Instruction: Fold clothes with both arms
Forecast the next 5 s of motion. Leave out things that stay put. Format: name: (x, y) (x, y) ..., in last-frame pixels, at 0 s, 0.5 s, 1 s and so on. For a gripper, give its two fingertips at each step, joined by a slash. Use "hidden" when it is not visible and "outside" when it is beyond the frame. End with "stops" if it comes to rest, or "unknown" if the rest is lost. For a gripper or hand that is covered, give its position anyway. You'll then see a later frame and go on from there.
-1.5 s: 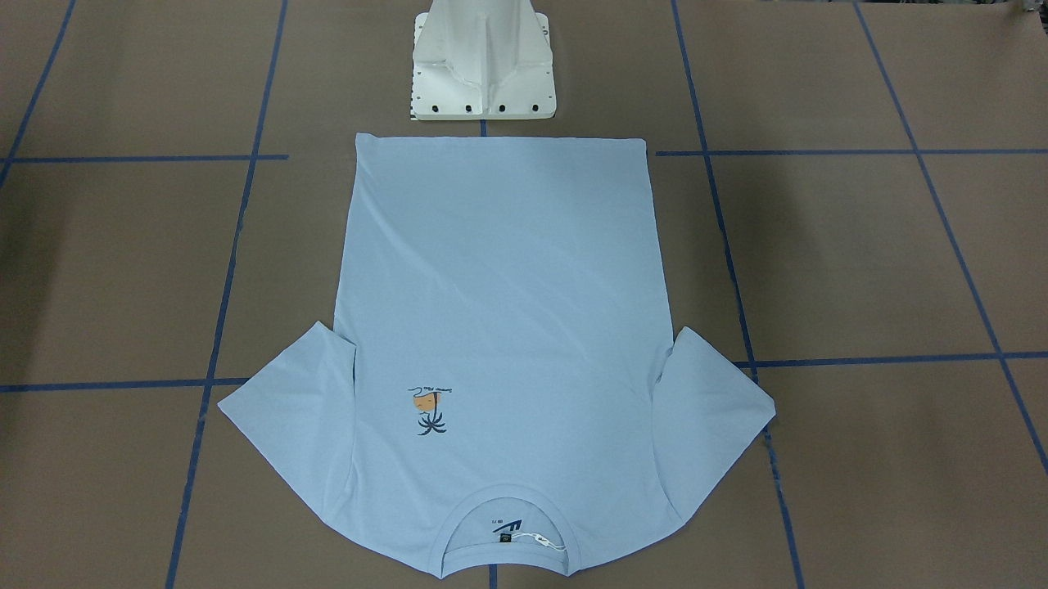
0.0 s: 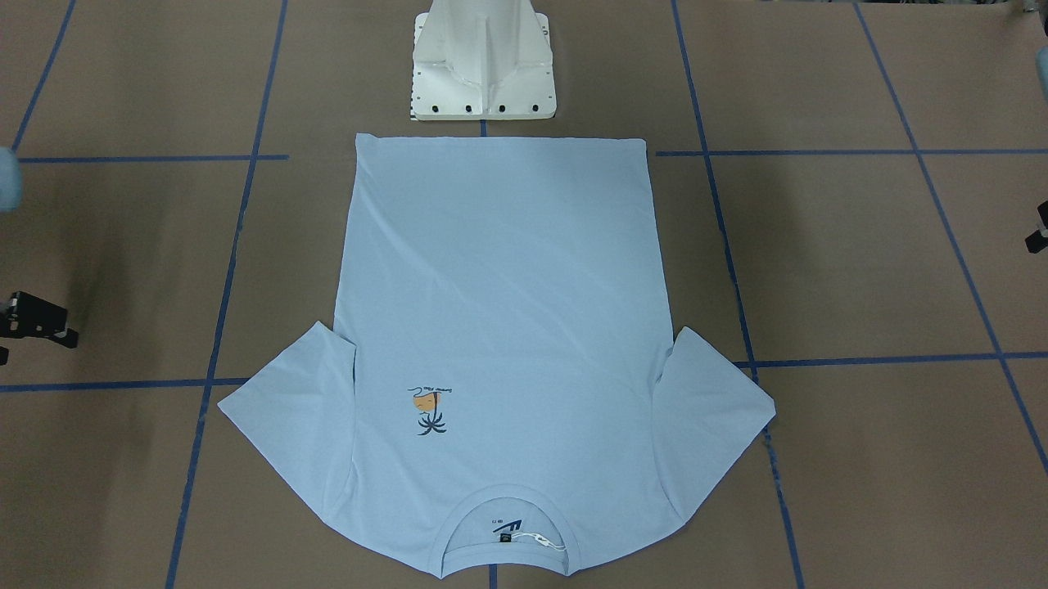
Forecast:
robot's left gripper: outside/(1031, 248) outside/(1022, 242) outside/(1022, 243) outside/(1023, 247) outside/(1023, 245) outside/(1022, 243) outside/(1021, 242) outside/(1015, 241) (1041, 279)/(977, 253) (903, 321)/(850, 300) (809, 375)/(760, 364)
robot's right gripper: (77, 343)/(13, 359) (174, 375)/(112, 378) (223, 399)/(164, 396) (234, 412)/(182, 408) (239, 409)/(200, 406) (233, 410)/(233, 410) (313, 407)/(313, 407) (414, 407)/(413, 407) (498, 400)/(458, 400) (510, 319)/(451, 322) (433, 247)/(378, 255)

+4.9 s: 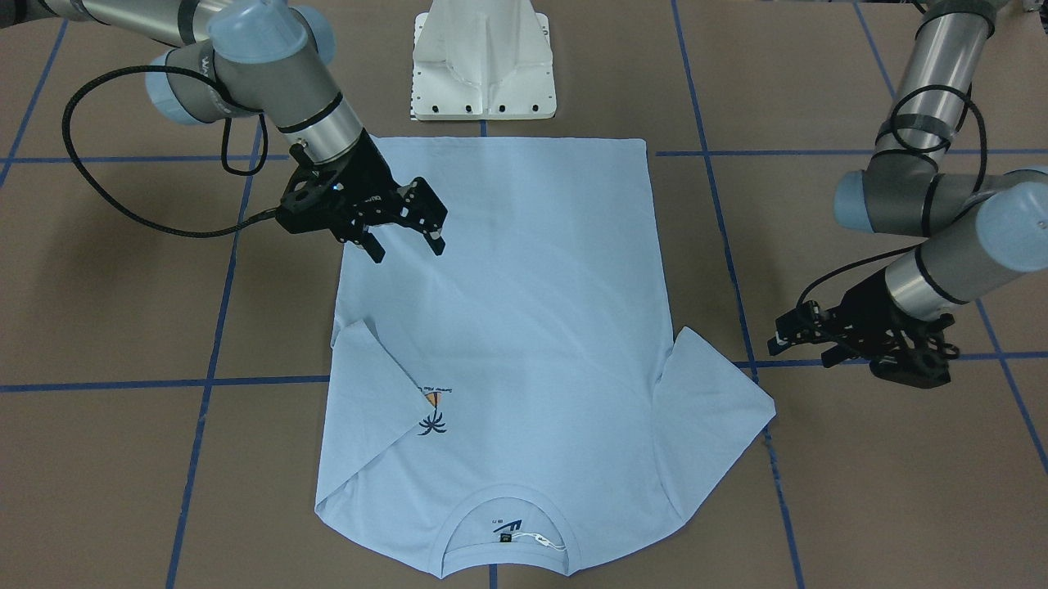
robot's left gripper: (821, 365)/(771, 352) (793, 401)/(750, 395) (783, 409)/(751, 404) (743, 408)/(742, 408) (649, 383)/(648, 383) (630, 429)/(629, 429) (593, 396)/(568, 396) (578, 310)/(537, 302) (602, 247)/(566, 236) (604, 237)/(566, 226) (602, 234)/(564, 223)
robot's right gripper: (440, 253)/(385, 260) (428, 242)/(373, 250) (429, 242)/(374, 250) (428, 242)/(374, 249) (427, 240)/(373, 247) (424, 243)/(370, 250) (410, 250)/(356, 255) (397, 245)/(346, 245) (412, 168)/(367, 160) (395, 147)/(356, 137) (384, 149)/(348, 139)

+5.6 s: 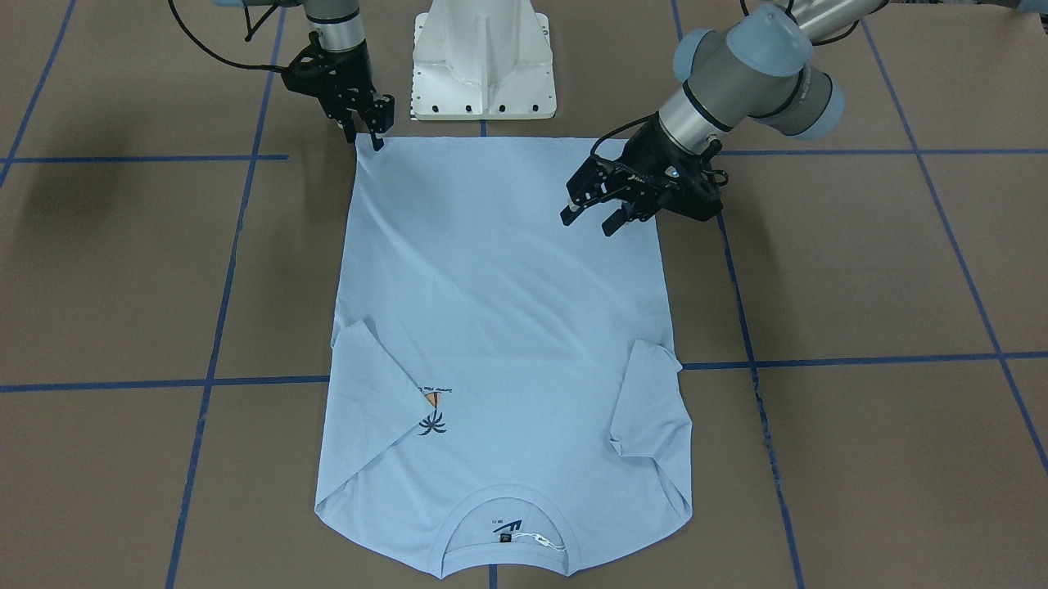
light blue T-shirt: (504, 357) (504, 357) (504, 357) (504, 357) (504, 357) (504, 357) (504, 357) (504, 357) (501, 352) (493, 340) (491, 328)
robot's left gripper: (601, 234)/(563, 223) (602, 235)/(564, 225) (604, 215)/(567, 206) (615, 166)/(584, 166) (634, 135)/(604, 139) (639, 135)/(610, 140) (643, 140)/(616, 145) (632, 146)/(632, 146) (627, 142)/(627, 142) (607, 111)/(607, 111) (591, 82)/(591, 82)
robot's right gripper: (379, 149)/(354, 142) (369, 144)/(363, 142) (369, 141)/(368, 140) (371, 139)/(370, 139) (371, 140)/(370, 139) (369, 141)/(368, 141) (369, 141)/(368, 141) (369, 141)/(368, 141) (364, 140)/(363, 140) (340, 125)/(339, 124) (332, 105)/(331, 105)

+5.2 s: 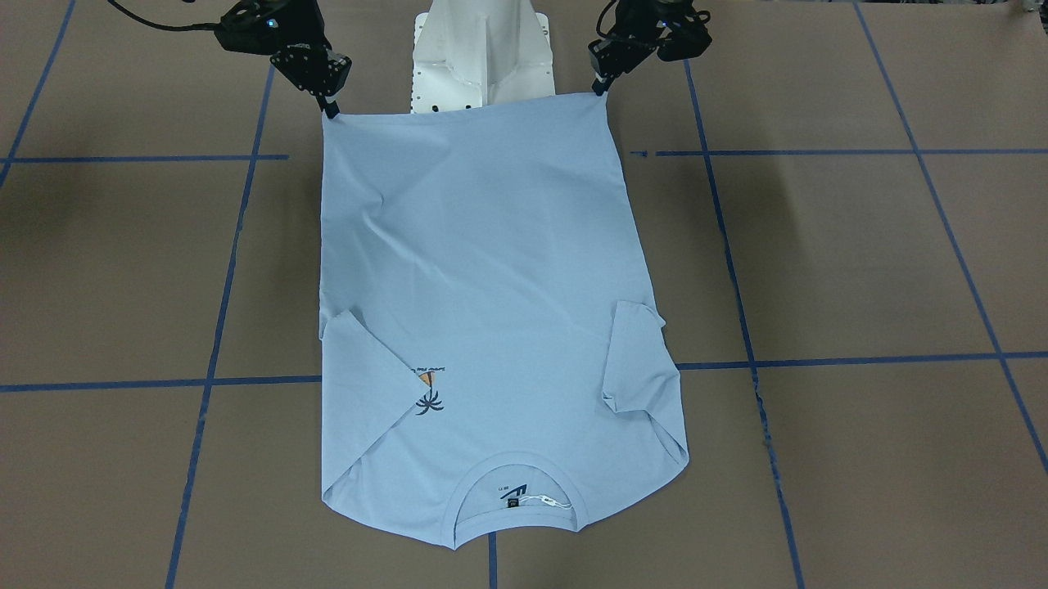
light blue T-shirt: (491, 324) (494, 346) (497, 369) (499, 391) stops
robot's left gripper: (595, 97)/(595, 97) (616, 196)/(616, 196) (644, 294)/(644, 294) (676, 365)/(676, 365) (676, 401)/(675, 401) (680, 414)/(680, 414) (693, 418)/(689, 420) (684, 411)/(677, 414) (669, 387)/(661, 390) (686, 366)/(678, 368) (687, 364)/(679, 367)
robot's right gripper: (333, 117)/(332, 117) (326, 224)/(325, 224) (315, 345)/(314, 345) (325, 414)/(323, 414) (324, 454)/(323, 454) (324, 458)/(323, 458) (336, 462)/(316, 455) (342, 441)/(304, 428) (332, 336)/(293, 320) (342, 309)/(305, 291) (342, 307)/(306, 289)

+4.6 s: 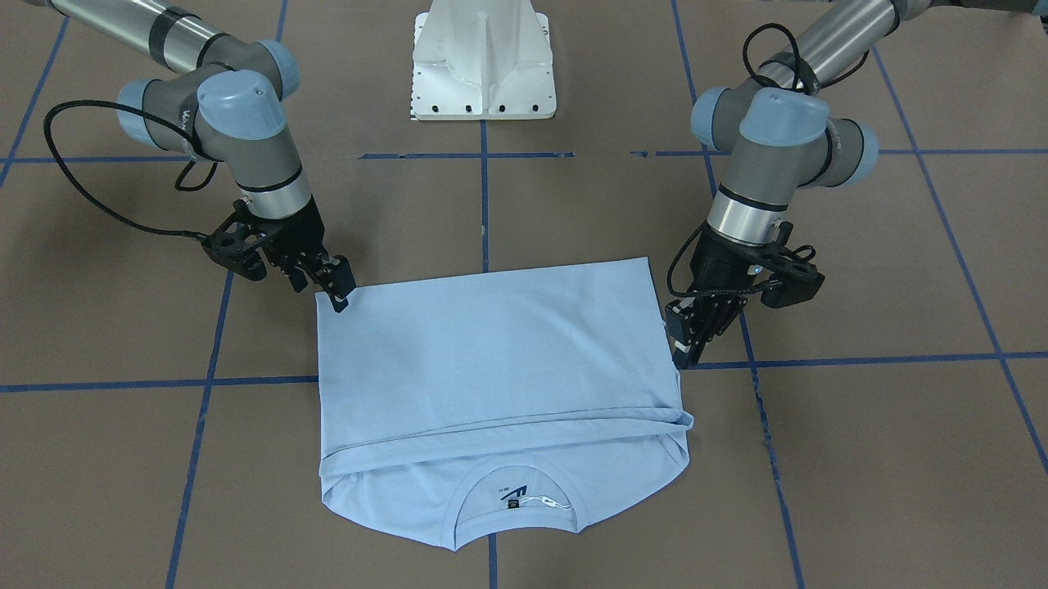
light blue T-shirt: (499, 396) (499, 396) (494, 388) (477, 363) (460, 338) (444, 309) (429, 276) (418, 252) stops
robot's left gripper: (687, 365)/(679, 368) (687, 364)/(679, 367) (687, 364)/(678, 367) (688, 365)/(679, 367) (684, 362)/(675, 365) (670, 351)/(659, 354) (636, 316)/(623, 317) (601, 242)/(585, 245) (602, 228)/(583, 235) stops
robot's right gripper: (341, 309)/(304, 290) (343, 306)/(307, 288) (342, 304)/(310, 288) (328, 298)/(327, 297) (323, 244)/(322, 244) (343, 118)/(342, 118) (360, 78)/(344, 75) (369, 95)/(327, 87) (368, 128)/(325, 118) stops

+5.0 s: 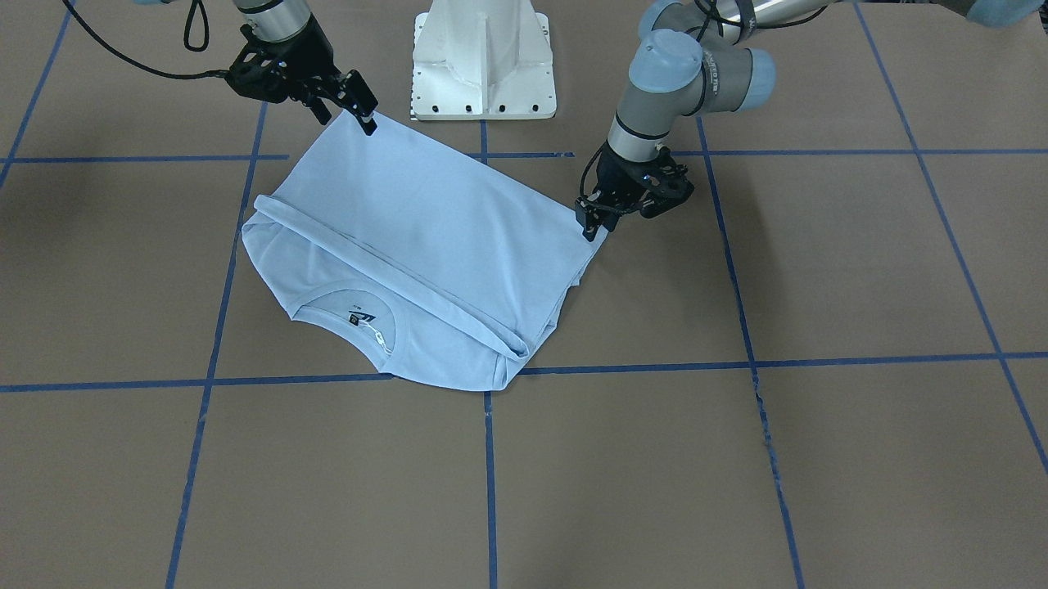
light blue T-shirt: (419, 254) (419, 254) (419, 254) (419, 254) (421, 254) (439, 262) (449, 293) (454, 335) (459, 343) (464, 351) (468, 357)
robot's left gripper: (605, 232)/(586, 241) (611, 228)/(592, 238) (611, 227)/(593, 236) (608, 227)/(591, 235) (596, 230)/(596, 231) (619, 255)/(619, 255) (610, 348)/(609, 348) (573, 454)/(572, 454) (585, 492)/(584, 492) (619, 468)/(601, 472) (635, 410)/(614, 411)
robot's right gripper: (371, 132)/(329, 123) (376, 132)/(334, 122) (377, 132)/(335, 123) (376, 133)/(334, 123) (376, 133)/(334, 123) (377, 143)/(335, 134) (387, 149)/(346, 140) (394, 147)/(353, 140) (390, 156)/(350, 149) (396, 170)/(354, 162) (427, 178)/(377, 177)

